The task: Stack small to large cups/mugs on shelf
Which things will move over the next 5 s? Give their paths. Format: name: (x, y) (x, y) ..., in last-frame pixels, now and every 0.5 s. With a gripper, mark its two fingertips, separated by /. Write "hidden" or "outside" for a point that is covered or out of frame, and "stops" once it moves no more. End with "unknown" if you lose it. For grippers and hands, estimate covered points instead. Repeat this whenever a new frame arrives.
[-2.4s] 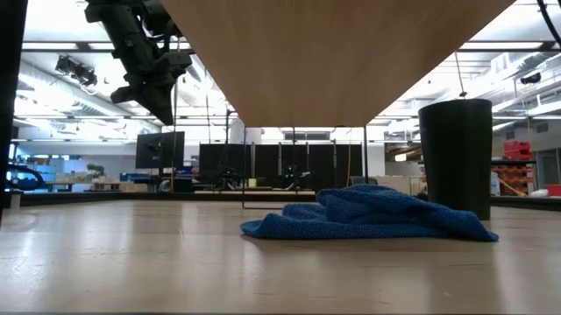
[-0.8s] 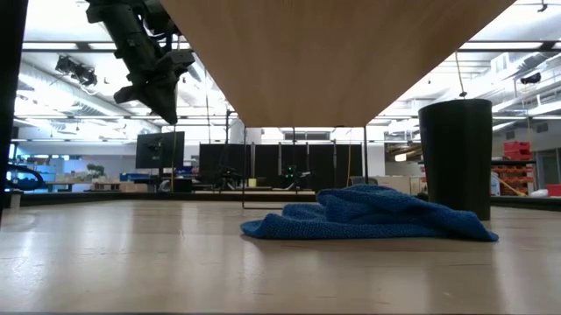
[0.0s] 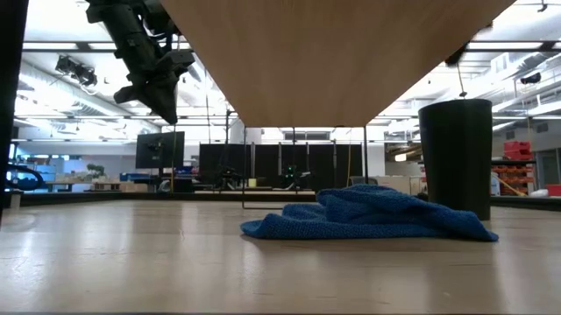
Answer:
dark cup: (457, 158) (457, 158) (457, 158) (457, 158) (457, 158) (470, 144) (538, 86) hidden hidden hidden hidden
robot's right gripper: (450, 54)/(453, 56) (467, 97)/(470, 99) (461, 102)/(467, 107) (452, 113)/(458, 118) (454, 128)/(458, 132) (454, 131)/(454, 132) (554, 28)/(554, 29) outside outside outside outside

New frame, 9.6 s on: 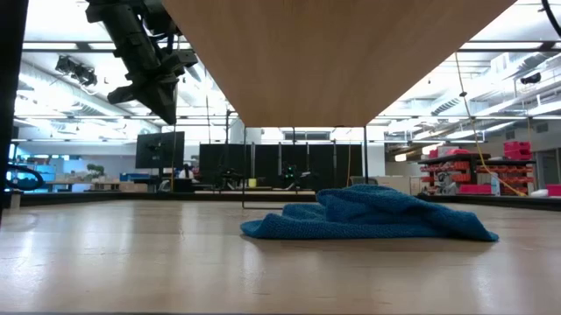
robot's left gripper: (172, 124)/(174, 123) (172, 124)/(174, 123) (173, 123)/(174, 123) (172, 123)/(174, 123) (172, 124)/(174, 123) (197, 85)/(199, 83) outside outside outside outside outside

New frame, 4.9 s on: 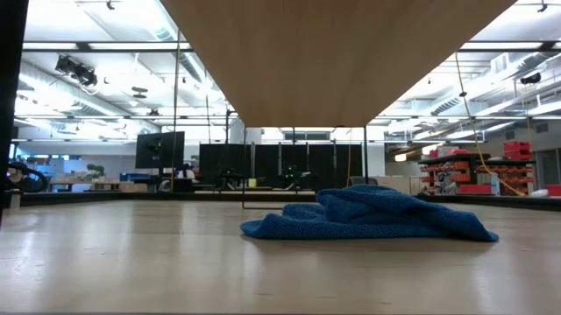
robot's left gripper: outside outside (130, 31)/(130, 29) (138, 60)/(138, 57) (142, 84)/(143, 82) (142, 113)/(143, 111) (144, 115)/(145, 113) (150, 86)/(151, 83) (152, 101)/(153, 99) stops
robot's right gripper: outside outside outside outside outside outside (530, 17)/(511, 30) stops

